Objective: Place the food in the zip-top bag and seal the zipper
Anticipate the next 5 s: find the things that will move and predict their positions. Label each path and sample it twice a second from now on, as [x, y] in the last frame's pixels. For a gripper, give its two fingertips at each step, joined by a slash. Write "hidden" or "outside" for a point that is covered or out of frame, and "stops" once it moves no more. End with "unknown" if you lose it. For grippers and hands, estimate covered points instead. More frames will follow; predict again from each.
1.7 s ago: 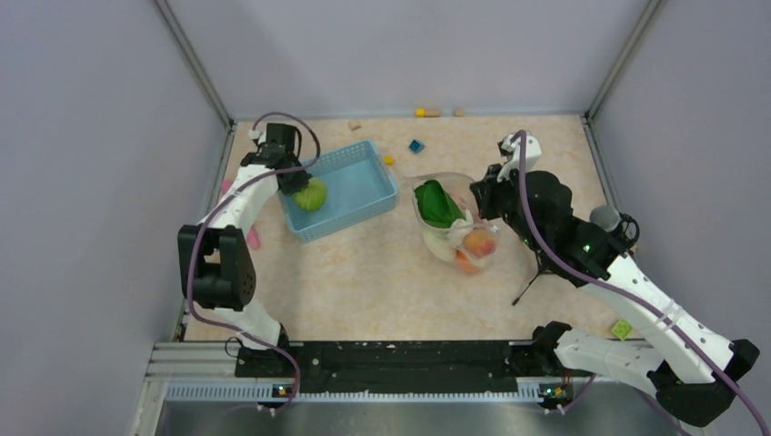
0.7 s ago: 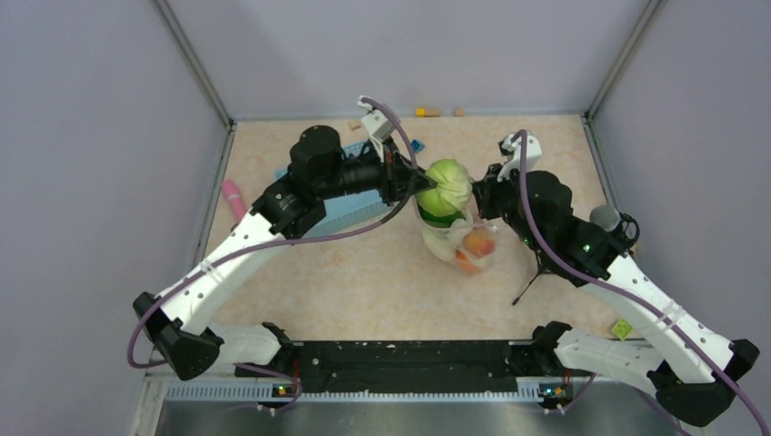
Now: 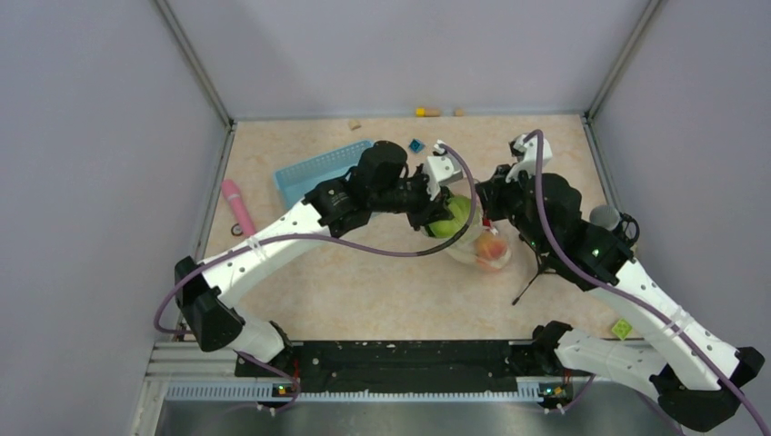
light green cabbage: [449, 217] [444, 218] [439, 219] [433, 221] [428, 222] [422, 223] [417, 225] [412, 226] [406, 228] [401, 229] [396, 231]
clear zip-top bag with toy food: [467, 231] [459, 232] [452, 234] [444, 235] [436, 236] [428, 237] [420, 239] [412, 240] [404, 241] [396, 242] [389, 243]
left gripper: [442, 223]/[454, 212] [437, 225]/[450, 213] [432, 227]/[446, 215] [427, 230]/[441, 216] [423, 232]/[437, 218] [418, 234]/[433, 219] [413, 237]/[429, 221] [408, 239]/[424, 222] [403, 241]/[420, 224] [398, 244]/[416, 225] [396, 245]/[414, 226]
right gripper: [479, 193]/[476, 185] [474, 197]/[471, 190] [469, 201]/[467, 194] [464, 204]/[462, 198] [459, 208]/[457, 202] [454, 212]/[453, 206] [449, 216]/[448, 210] [444, 220]/[443, 215] [438, 224]/[439, 219] [433, 228]/[434, 223] [429, 232]/[430, 227]

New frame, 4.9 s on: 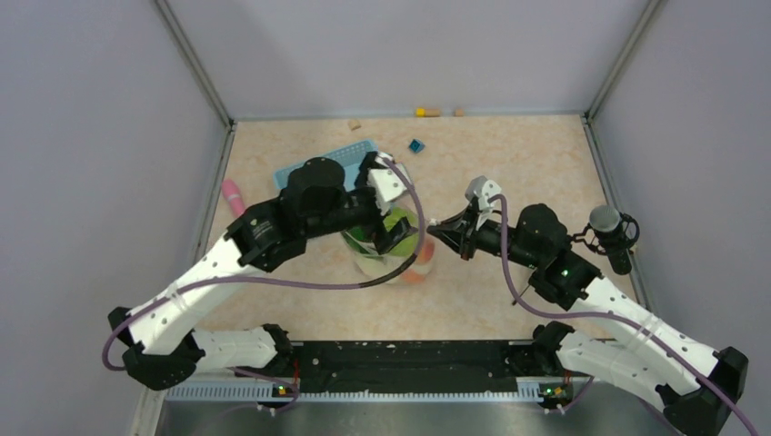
light green cabbage: [396, 230] [394, 235] [394, 238] [396, 236] [390, 237] [385, 237] [383, 236] [380, 235] [382, 239] [393, 230] [414, 213]
clear zip-top bag with toy food: [389, 243] [388, 244] [387, 244] [387, 243] [384, 245] [381, 246] [379, 246] [377, 247] [380, 251] [389, 245] [411, 231]
left gripper: [394, 246]/[412, 226] [412, 237]/[424, 226] [424, 229]/[430, 224] [422, 223]/[428, 218] [415, 224]/[422, 220] [412, 226]/[419, 221] [412, 227]/[419, 222] [412, 228]/[419, 223] [412, 234]/[419, 230] [406, 238]/[418, 225] [389, 242]/[404, 221]
right gripper: [429, 231]/[430, 226] [427, 233]/[429, 229] [430, 232]/[431, 228] [440, 225]/[440, 220] [428, 236]/[435, 217] [420, 240]/[430, 217] [420, 235]/[426, 220] [420, 231]/[423, 224] [417, 238]/[427, 217] [421, 228]/[428, 210] [442, 211]/[442, 205]

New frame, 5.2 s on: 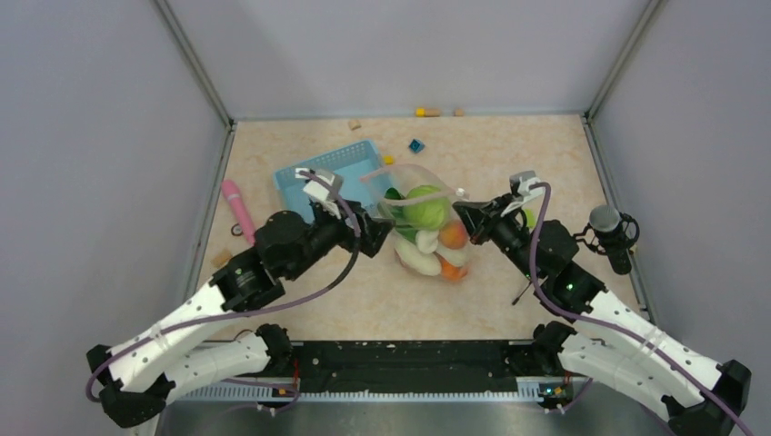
light green cabbage: [425, 207] [427, 217] [430, 229] [435, 236] [433, 244] [438, 248] [431, 231] [430, 228] [431, 232] [427, 236] [426, 240]
clear zip-top bag with toy food: [424, 225] [425, 231] [429, 247] [432, 247] [432, 250] [431, 254] [428, 243] [426, 241] [425, 245] [424, 250] [424, 255]
left gripper: [379, 247]/[393, 224] [404, 221]/[409, 205] [407, 228]/[414, 213] [406, 230]/[416, 221] [401, 244]/[417, 232] [408, 246]/[393, 215] [399, 247]/[377, 212] [410, 240]/[394, 211] [408, 227]/[411, 222] [408, 232]/[409, 227] [403, 235]/[403, 230]
right gripper: [455, 208]/[455, 202] [426, 237]/[428, 232] [403, 259]/[410, 238] [440, 267]/[449, 230] [441, 247]/[439, 225] [434, 244]/[432, 229] [430, 220]/[432, 214] [426, 216]/[434, 203] [421, 222]/[431, 206] [408, 236]/[411, 206] [403, 233]/[402, 218]

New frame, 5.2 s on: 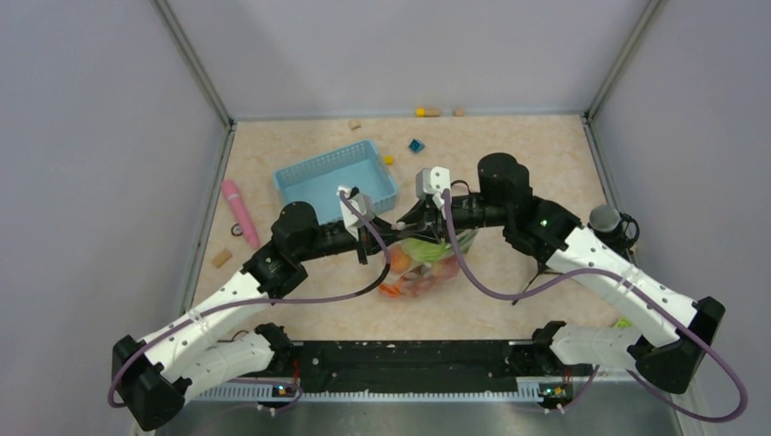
light green cabbage: [425, 242] [424, 242] [419, 243] [414, 244] [403, 234] [393, 225] [382, 217] [393, 212] [429, 190] [462, 165] [473, 164]
clear zip-top bag with toy food: [424, 257] [423, 257] [420, 256] [418, 255] [409, 249] [401, 242] [394, 237] [403, 233] [431, 219] [453, 200] [459, 196]
left gripper: [401, 236]/[401, 231] [401, 237]/[401, 232] [397, 235]/[397, 230] [392, 232]/[392, 227] [377, 224]/[378, 218] [362, 215]/[363, 210] [349, 208]/[351, 202] [361, 211]/[364, 198] [372, 215]/[373, 190] [354, 207]/[347, 177] [340, 204]/[322, 172]
right gripper: [401, 232]/[399, 222] [399, 231]/[396, 224] [403, 228]/[403, 221] [409, 225]/[410, 219] [423, 220]/[425, 215] [438, 216]/[440, 211] [447, 212]/[450, 207] [459, 204]/[461, 198] [483, 173]/[485, 167] [492, 135]/[511, 131] [489, 126]/[533, 122]

